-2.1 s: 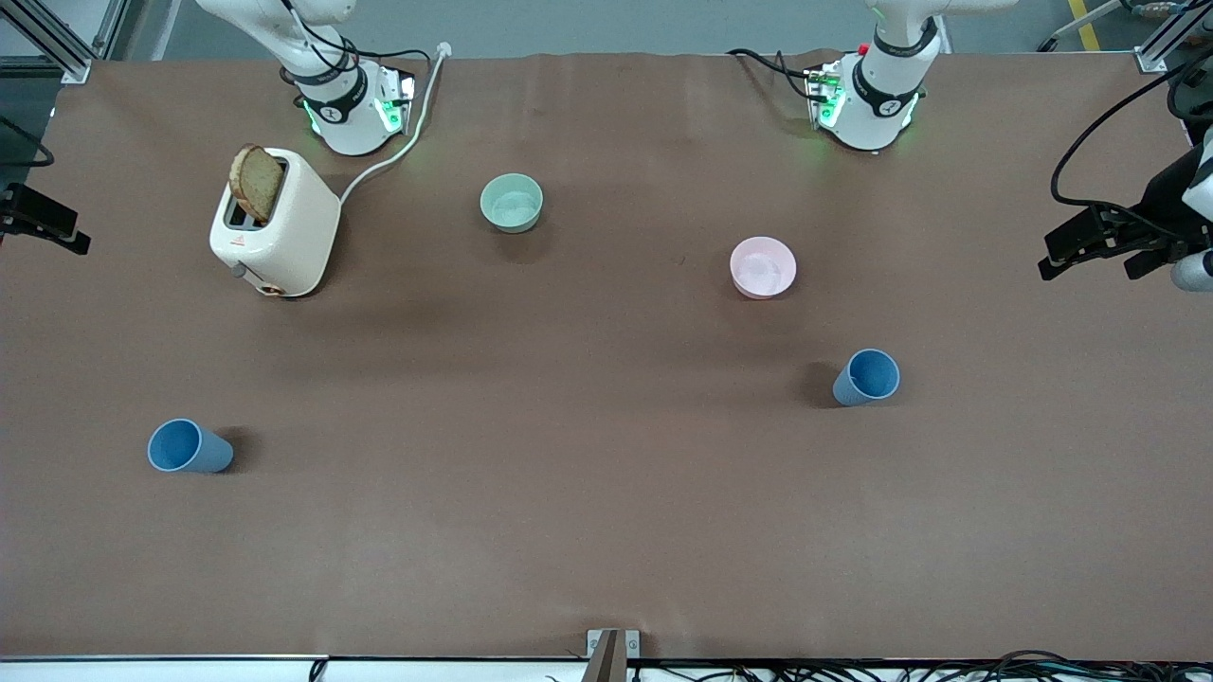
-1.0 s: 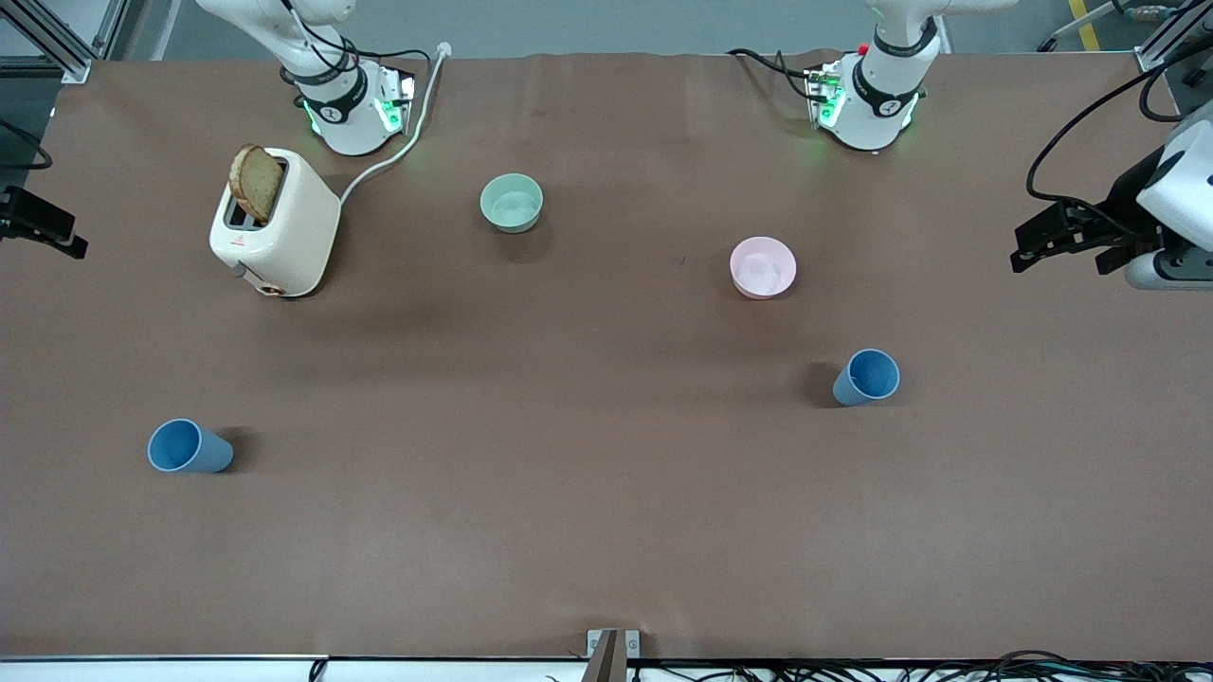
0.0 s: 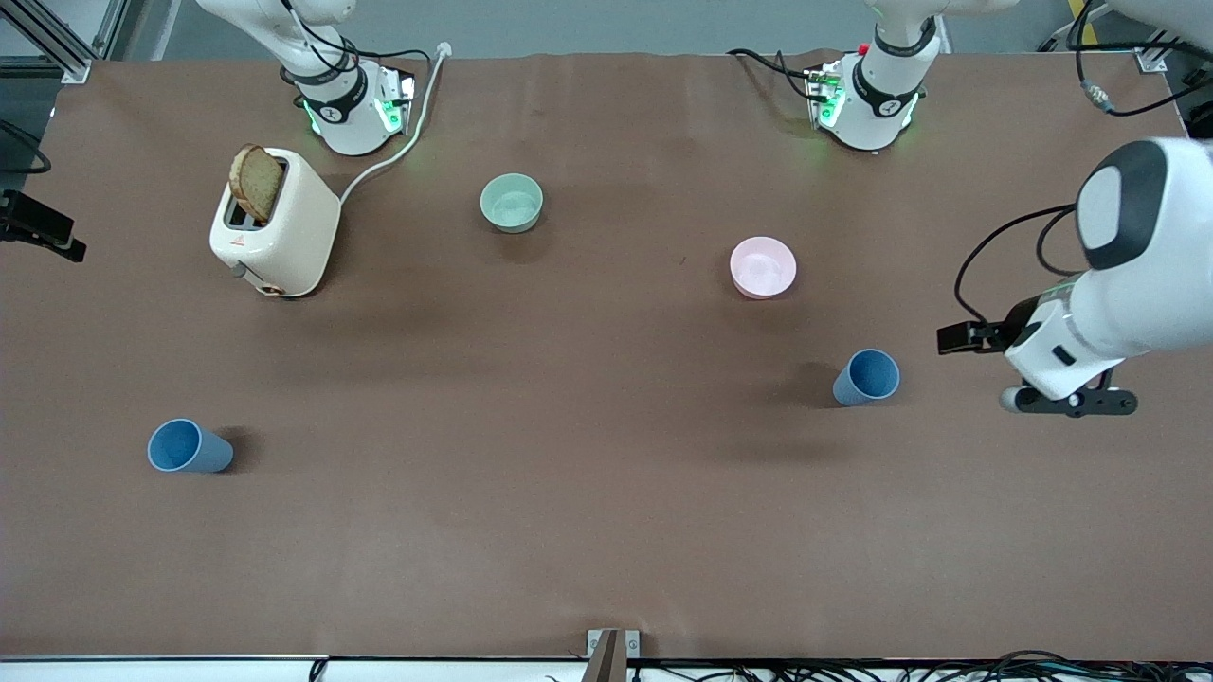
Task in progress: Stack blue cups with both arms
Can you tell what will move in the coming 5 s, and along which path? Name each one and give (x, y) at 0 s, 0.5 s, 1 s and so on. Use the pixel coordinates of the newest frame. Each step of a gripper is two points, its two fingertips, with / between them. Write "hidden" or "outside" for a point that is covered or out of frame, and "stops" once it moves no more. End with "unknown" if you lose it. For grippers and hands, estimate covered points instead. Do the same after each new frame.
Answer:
blue cup: (866, 377) (866, 377) (866, 377) (866, 377) (866, 377) (868, 387) hidden hidden hidden hidden (582, 314)
blue cup: (188, 447) (188, 447) (188, 447) (188, 447) (188, 447) (187, 443) (176, 400) (159, 330) (142, 260) (127, 226) (126, 233)
robot's left gripper: (942, 348)/(1007, 350) (916, 360)/(977, 361) (890, 371)/(946, 373) (874, 378)/(927, 380) (878, 379)/(910, 380) (891, 386)/(894, 386) (840, 389)/(843, 390) (659, 330)/(662, 331) (607, 319)/(609, 321) (592, 324)/(605, 337) (631, 290)/(679, 326)
robot's right gripper: outside/(79, 255) outside/(74, 324) (77, 408)/(138, 405) (113, 431)/(169, 428) (126, 451)/(176, 446) (167, 452)/(174, 451) (119, 426)/(121, 425) (46, 303)/(50, 303) (90, 236)/(93, 236) (102, 228)/(105, 229) (100, 238)/(103, 239)

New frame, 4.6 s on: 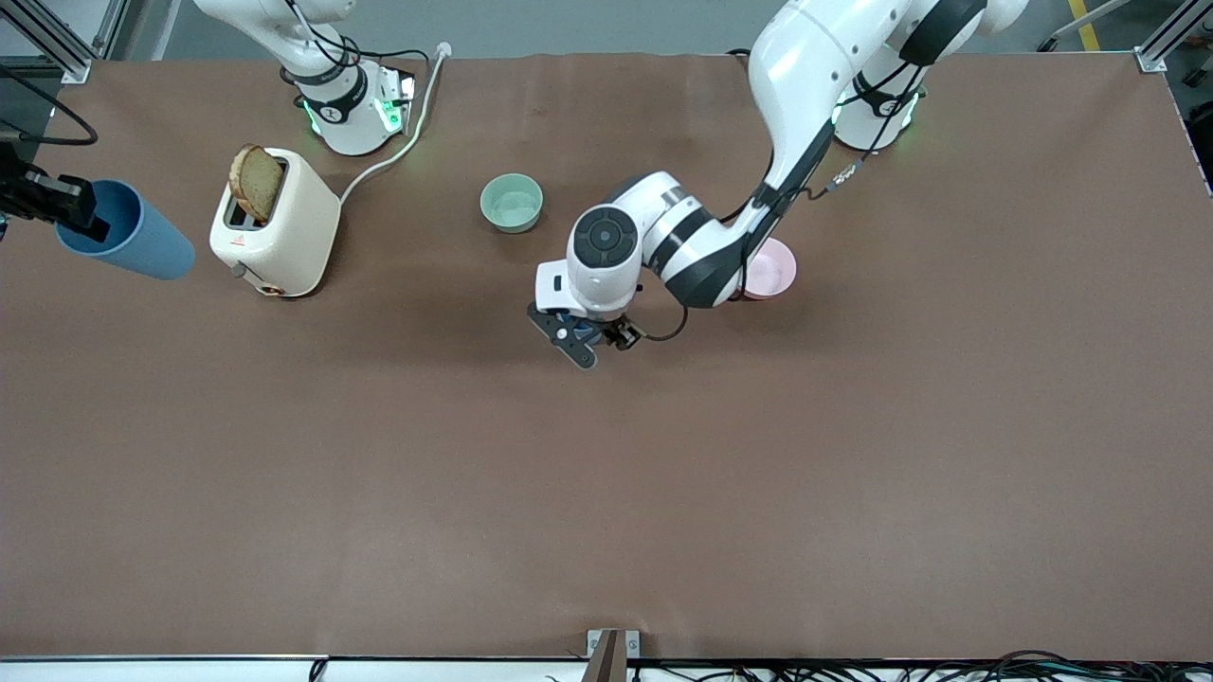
blue cup: (125, 229) (127, 234) (189, 246) (259, 258) (456, 261) (554, 264) (570, 281) (577, 297) (582, 309) stops
robot's left gripper: (588, 318)/(610, 338) (667, 303)/(721, 337) (837, 386)/(904, 402) (989, 377)/(1069, 380) (1055, 313)/(1134, 309) (1051, 291)/(1129, 287) (1045, 292)/(1122, 289) stops
robot's right gripper: (100, 232)/(104, 233) (101, 238)/(104, 239) (114, 239)/(118, 239) (235, 265)/(239, 265) (457, 267)/(460, 267) (528, 277)/(531, 277) (541, 285)/(544, 285) (550, 302)/(553, 301) (533, 310)/(569, 304) (397, 297)/(463, 301) (134, 260)/(207, 274)

